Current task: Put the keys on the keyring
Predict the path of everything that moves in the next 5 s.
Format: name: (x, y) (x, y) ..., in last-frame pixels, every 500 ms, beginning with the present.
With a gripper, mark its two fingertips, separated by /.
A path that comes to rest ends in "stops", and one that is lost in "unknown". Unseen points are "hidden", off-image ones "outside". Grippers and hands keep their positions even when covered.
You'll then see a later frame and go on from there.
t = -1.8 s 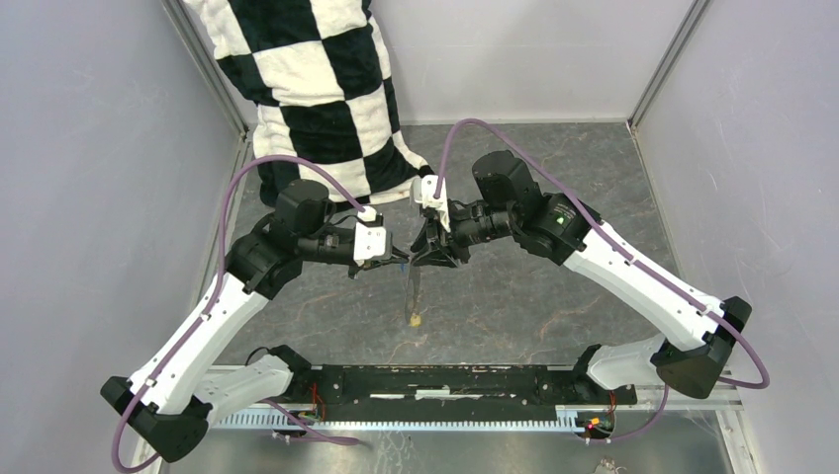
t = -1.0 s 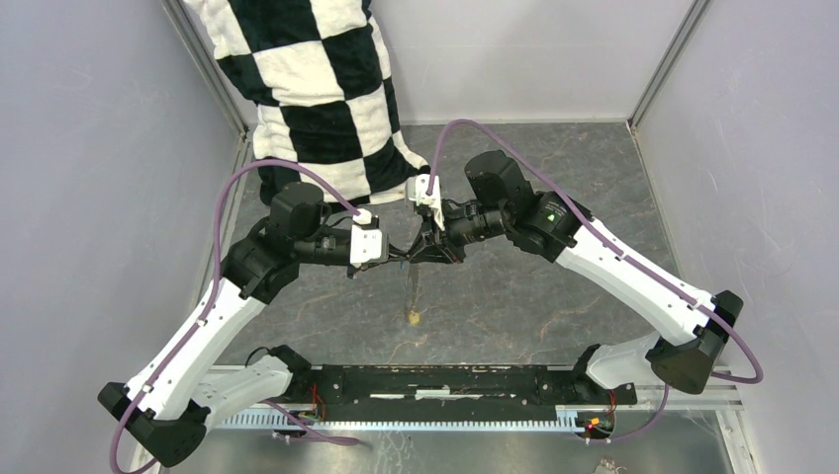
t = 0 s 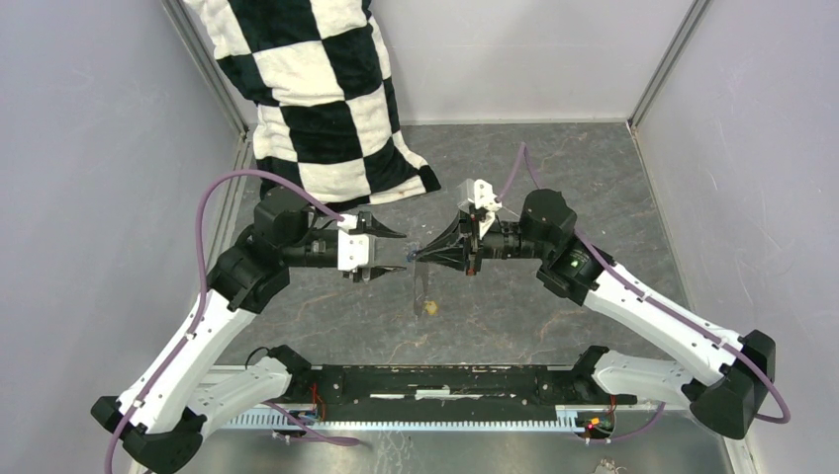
flat metal keyring plate: (421, 285) (409, 293) (409, 293) (407, 289) (411, 287) (414, 292) (415, 295) (404, 291) (414, 291) (411, 288) (411, 285)
blue tagged key: (412, 257) (403, 264) (399, 266) (399, 261) (400, 257) (402, 258) (404, 259) (400, 257) (390, 260) (396, 264) (406, 265)
yellow tagged key: (430, 308) (406, 327) (412, 322) (399, 318) (412, 312) (422, 322) (428, 325) (399, 323) (424, 320) (411, 325) (404, 311)
robot's left gripper: (406, 238)/(406, 267) (400, 248)/(399, 266) (401, 258)/(399, 271) (398, 270)/(397, 272) (398, 262)/(394, 279) (401, 241)/(402, 278) (405, 255)/(405, 263) (400, 256)/(400, 256) (393, 266)/(393, 266) (398, 272)/(396, 277) (389, 274)/(386, 289)

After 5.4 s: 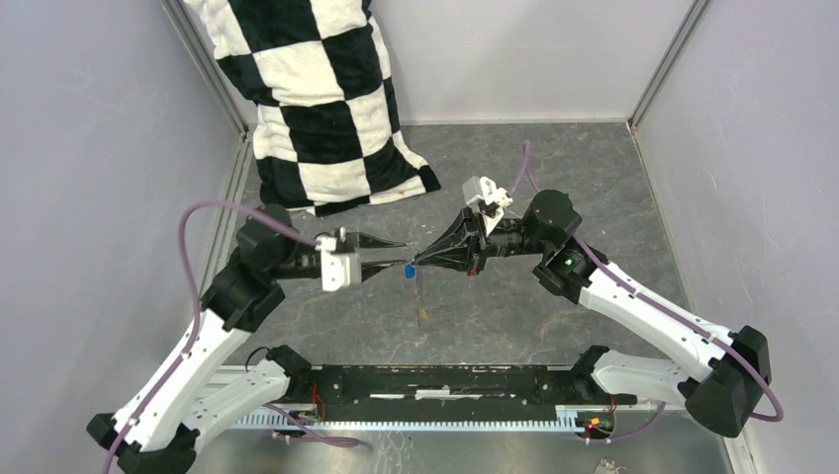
flat metal keyring plate: (418, 289) (422, 291) (413, 289) (419, 286) (421, 289) (416, 304) (399, 312) (403, 307) (409, 278) stops
blue tagged key: (409, 271) (414, 274) (409, 274) (413, 275) (409, 275) (400, 285) (390, 293) (401, 284) (402, 264) stops
yellow tagged key: (422, 316) (433, 331) (406, 317) (427, 314) (425, 319) (418, 336) (391, 330) (416, 336) (418, 293) (404, 315) (410, 298)
robot's left gripper: (406, 247)/(407, 259) (412, 255)/(411, 269) (411, 256)/(411, 272) (414, 263)/(414, 263) (413, 267)/(413, 267) (413, 284)/(413, 284) (405, 290)/(405, 290) (404, 279)/(404, 279) (407, 251)/(407, 251) stops
robot's right gripper: (416, 257)/(416, 257) (415, 257)/(415, 257) (415, 257)/(415, 257) (415, 255)/(415, 255) (421, 264)/(420, 252) (421, 266)/(414, 240) (417, 292)/(411, 274) (424, 278)/(425, 259) (413, 274)/(416, 259) (406, 262)/(410, 249) (400, 258)/(404, 249)

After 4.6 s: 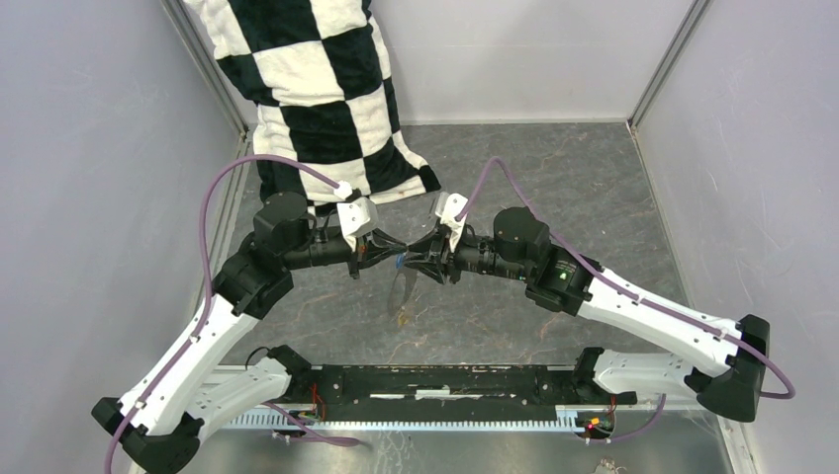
flat metal keyring plate: (401, 285) (403, 278) (408, 280) (417, 278) (423, 277) (420, 284) (419, 287) (416, 283) (413, 274) (412, 280) (415, 289)
blue tagged key: (400, 262) (400, 260) (400, 258) (403, 260) (413, 263) (414, 268) (409, 277) (407, 277) (409, 269) (415, 270) (415, 274)
yellow tagged key: (401, 319) (410, 301) (410, 312) (418, 301) (429, 291) (425, 303) (430, 312) (429, 310) (421, 300) (422, 313) (432, 321)
robot's left gripper: (407, 247)/(407, 247) (405, 246)/(405, 246) (405, 246)/(405, 246) (407, 248)/(407, 248) (401, 255)/(403, 273) (404, 235)/(409, 269) (413, 262)/(413, 262) (410, 253)/(410, 253) (410, 249)/(411, 251) (402, 248)/(407, 285) (409, 263)/(409, 274)
robot's right gripper: (404, 261)/(408, 249) (402, 254)/(404, 249) (407, 251)/(407, 251) (416, 249)/(416, 249) (423, 245)/(423, 245) (419, 256)/(419, 256) (415, 262)/(415, 262) (419, 285)/(430, 242) (424, 274)/(424, 273) (424, 277)/(424, 277) (421, 283)/(421, 283)

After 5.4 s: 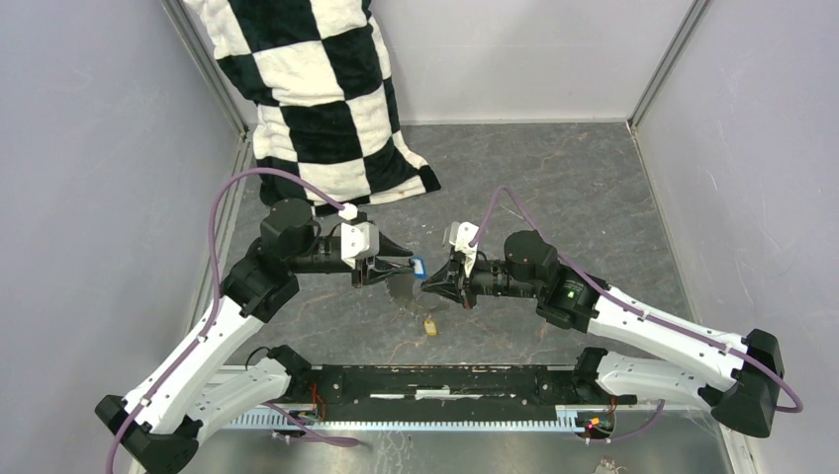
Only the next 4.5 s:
flat metal keyring plate: (410, 291) (418, 284) (437, 282) (451, 274) (457, 271) stops
blue tagged key: (418, 267) hidden hidden hidden hidden hidden (477, 245) stops
yellow tagged key: (430, 327) (438, 320) (450, 320) (466, 311) (470, 306) stops
robot's left gripper: (413, 255)/(414, 268) (404, 228)/(412, 271) (343, 191)/(371, 216) (320, 209)/(350, 227) (327, 219)/(355, 236) (327, 220)/(354, 236) (306, 234)/(336, 242) (306, 230)/(336, 237) (302, 226)/(333, 230) (303, 222)/(334, 226)
robot's right gripper: (421, 287)/(421, 287) (428, 278)/(428, 278) (449, 268)/(449, 268) (461, 264)/(461, 264) (472, 265)/(477, 263) (479, 248)/(505, 241) (554, 248)/(592, 252) (571, 250)/(609, 255) (570, 244)/(608, 248) (570, 233)/(609, 237)

